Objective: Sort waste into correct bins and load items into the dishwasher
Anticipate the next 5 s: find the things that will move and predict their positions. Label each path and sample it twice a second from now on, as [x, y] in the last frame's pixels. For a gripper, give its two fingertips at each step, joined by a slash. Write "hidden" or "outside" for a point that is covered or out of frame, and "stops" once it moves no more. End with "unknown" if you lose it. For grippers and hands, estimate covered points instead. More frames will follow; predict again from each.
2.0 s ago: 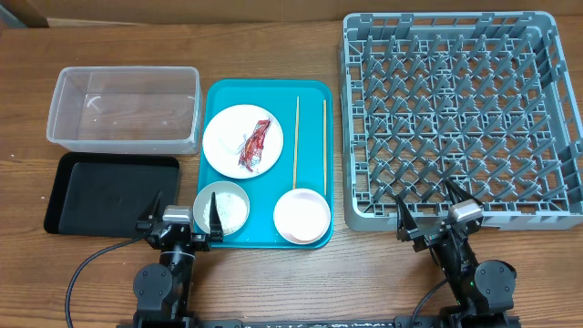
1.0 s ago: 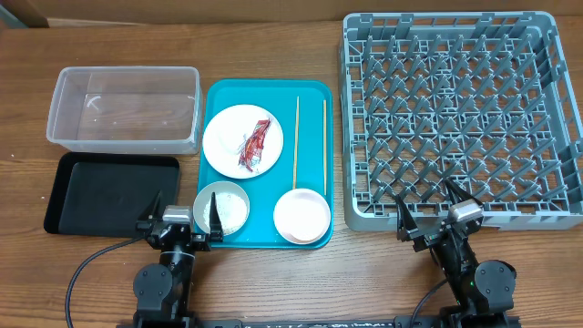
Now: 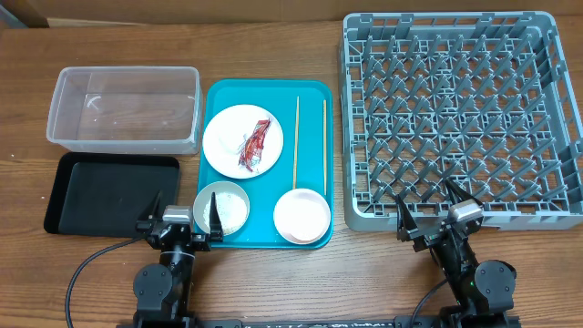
crumpled white napkin: [231, 140] [231, 140] [231, 140] [231, 140] [231, 140] [231, 140] hidden hidden [230, 133] [178, 130] [153, 130]
robot's left gripper: [163, 191]/[213, 194] [163, 191]/[213, 194] [163, 191]/[213, 194] [179, 183]/[228, 195] [187, 177]/[239, 203] [189, 137]/[240, 157] [214, 133]/[259, 136] [222, 134]/[249, 132] [229, 112]/[230, 112] [147, 100]/[163, 94] [181, 116]/[216, 109]
robot's right gripper: [398, 195]/[445, 179] [398, 195]/[445, 179] [398, 195]/[445, 179] [393, 199]/[434, 181] [410, 199]/[455, 175] [387, 147]/[426, 133] [374, 148]/[410, 152] [375, 152]/[412, 157] stops

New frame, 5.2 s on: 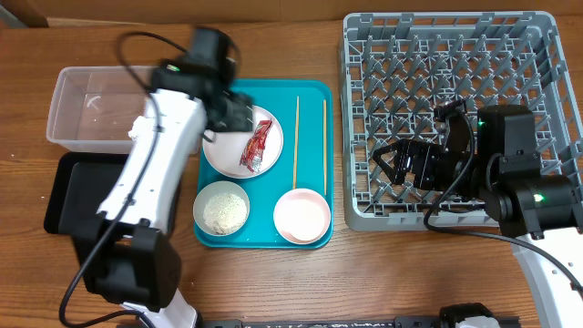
red wrapper: [255, 144] [255, 144] [231, 122] [187, 100] [174, 118] stops
white cup: [303, 217] [303, 217] [303, 217] [303, 217] [303, 217] [303, 217] [303, 217] [292, 194] [284, 156] [295, 148] [292, 148]
robot's left gripper: [220, 128]/[254, 127] [247, 148]/[260, 150] [242, 150]/[242, 150] [154, 109]/[158, 107] [215, 140]/[233, 135] [280, 181]/[297, 184] [286, 215]/[296, 217] [274, 194]/[274, 194] [267, 162]/[268, 162] [272, 149]/[272, 149] [272, 147]/[272, 147]
robot's right gripper: [375, 156]/[412, 161] [376, 155]/[412, 161] [376, 155]/[412, 161] [376, 156]/[412, 161] [376, 156]/[412, 161] [376, 155]/[412, 162] [376, 155]/[412, 162] [376, 152]/[412, 158] [355, 148]/[373, 139] [317, 167]/[317, 145] [298, 169]/[301, 149]

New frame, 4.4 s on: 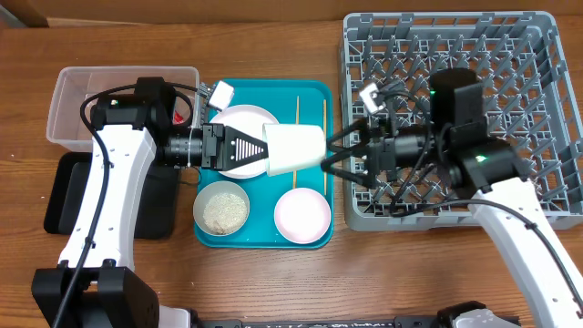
white cup: [295, 149] [292, 148] [290, 147] [308, 134] [374, 162] [381, 193] stops
grey bowl: [221, 208] [221, 208] [221, 208] [221, 208] [221, 208] [221, 208] [221, 208] [221, 208] [221, 211] [204, 182] [161, 181]
white rice: [224, 213] [224, 213] [224, 213] [224, 213] [224, 213] [224, 213] [224, 213] [224, 213] [222, 216] [206, 189] [160, 188]
robot's left gripper: [272, 149]/[272, 149] [272, 147]/[272, 147] [272, 148]/[272, 148] [272, 151]/[273, 149] [270, 150]/[274, 150] [264, 164]/[282, 164] [227, 178]/[253, 177] [238, 206]/[254, 204] [250, 213]/[250, 213] [230, 174]/[230, 174] [171, 164]/[171, 164]
robot's right gripper: [321, 167]/[322, 145] [299, 171]/[301, 149] [298, 163]/[300, 145] [319, 144]/[326, 133] [382, 181]/[408, 188] [368, 189]/[413, 203] [373, 137]/[418, 151] [375, 141]/[420, 156] stops

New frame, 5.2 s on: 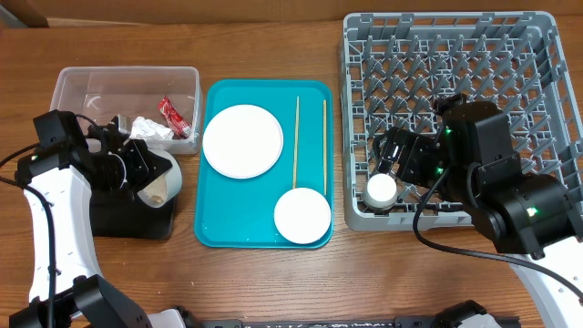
grey bowl: [158, 179] [157, 159] [146, 159] [142, 162] [138, 163] [142, 166] [148, 169] [188, 177] [226, 198] [243, 204] [244, 203]
white rice: [156, 187] [153, 177] [144, 199] [141, 203] [137, 204] [135, 202] stops
robot's left gripper: [170, 163]/[171, 163] [164, 150]/[164, 150] [150, 156]/[150, 156] [147, 163]/[147, 163] [142, 165]/[142, 165] [146, 168]/[146, 168] [149, 170]/[149, 170] [201, 169]/[201, 169] [256, 205]/[258, 205] [227, 188]/[275, 193] [227, 164]/[284, 168]

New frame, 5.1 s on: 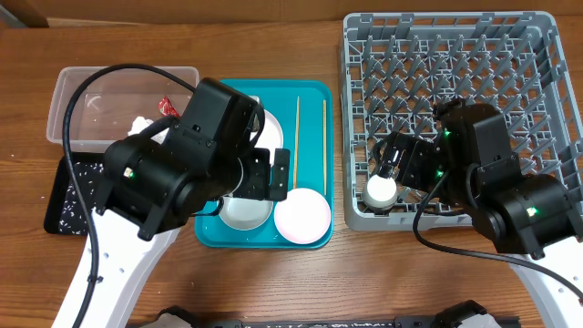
wooden chopstick: [296, 142] [296, 142] [296, 142] [296, 142] [296, 142] [296, 142] [296, 142] [296, 142] [295, 143] [294, 144] [302, 128]
robot's left gripper: [230, 169]/[287, 173] [194, 103]/[257, 119] [168, 160]/[226, 176] [168, 188]/[220, 196] [176, 191]/[224, 196] stops
robot's right gripper: [376, 150]/[422, 164] [376, 150]/[422, 164] [376, 150]/[422, 164] [376, 150]/[422, 164] [376, 150]/[422, 164] [366, 127]/[408, 141] [295, 161]/[318, 164] [293, 162]/[308, 164] [300, 164]/[313, 165] [301, 159]/[319, 160] [293, 150]/[310, 150]

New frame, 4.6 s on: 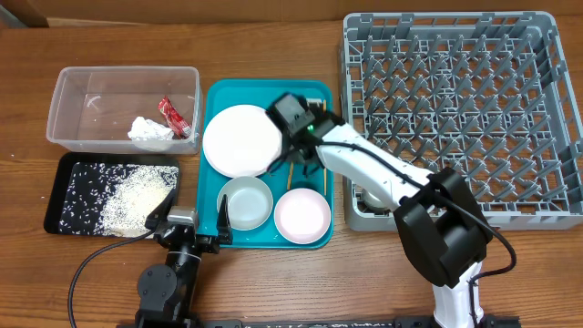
wooden chopstick: [294, 144] [304, 124] [313, 104] [351, 71] hidden hidden hidden hidden hidden hidden hidden
wooden chopstick: [325, 148] [325, 148] [325, 148] [325, 148] [325, 148] [325, 148] [322, 148] [315, 148] [317, 134] [347, 60] [368, 107]
robot's right gripper: [296, 147]/[314, 148] [294, 155]/[310, 156] [308, 158]/[309, 158] [354, 92]/[354, 92] [356, 116]/[378, 113] [300, 134]/[323, 129] [316, 152]/[332, 148] [316, 158]/[326, 156] [316, 160]/[317, 160] [348, 84]/[349, 84] [362, 124]/[376, 122]

